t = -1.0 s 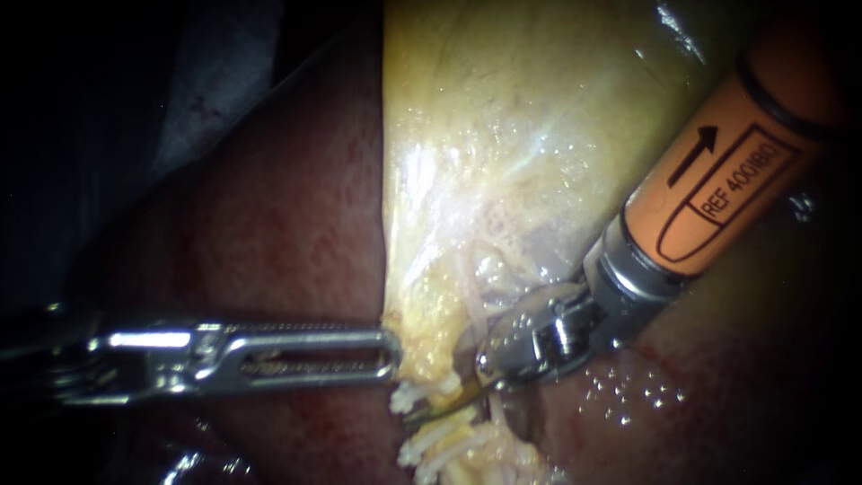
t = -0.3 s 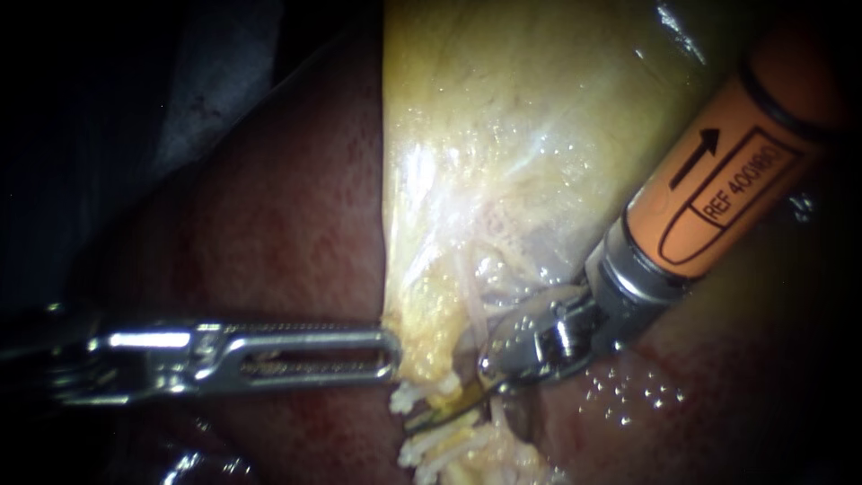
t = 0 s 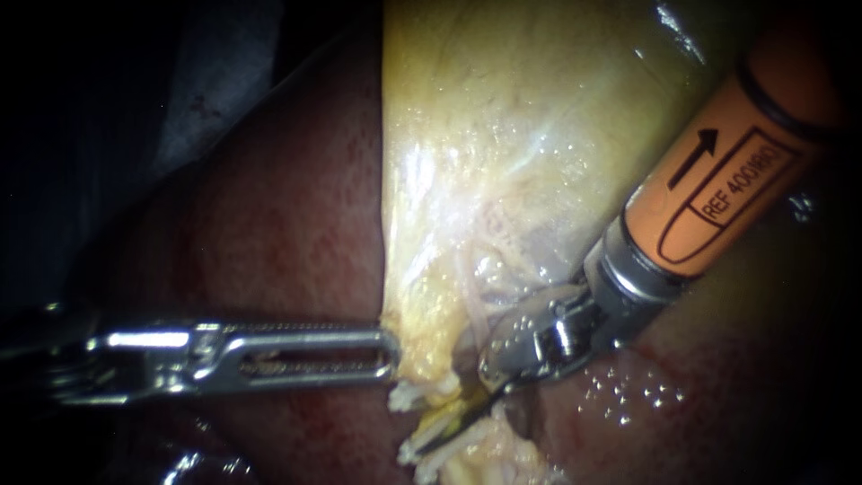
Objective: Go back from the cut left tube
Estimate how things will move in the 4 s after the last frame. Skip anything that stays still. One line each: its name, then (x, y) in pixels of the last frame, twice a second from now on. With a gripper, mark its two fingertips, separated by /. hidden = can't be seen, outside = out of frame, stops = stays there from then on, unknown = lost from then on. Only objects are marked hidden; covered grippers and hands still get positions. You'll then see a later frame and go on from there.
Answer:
yellow clipped tube: (427, 352) (426, 350) (420, 342) (420, 341) (420, 341) (423, 340) (435, 336) (456, 321) (461, 304)
left gripper: (399, 357)/(395, 346) (397, 357)/(393, 346) (392, 350)/(388, 339) (392, 350)/(388, 339) (392, 350)/(388, 339) (396, 349)/(392, 339) (408, 344)/(404, 334) (437, 321)/(433, 310) (443, 299)/(439, 288)
right gripper: (408, 415)/(414, 455) (411, 411)/(418, 461) (426, 400)/(443, 461) (489, 347)/(521, 415) (561, 271)/(596, 351) (604, 223)/(643, 308) stops

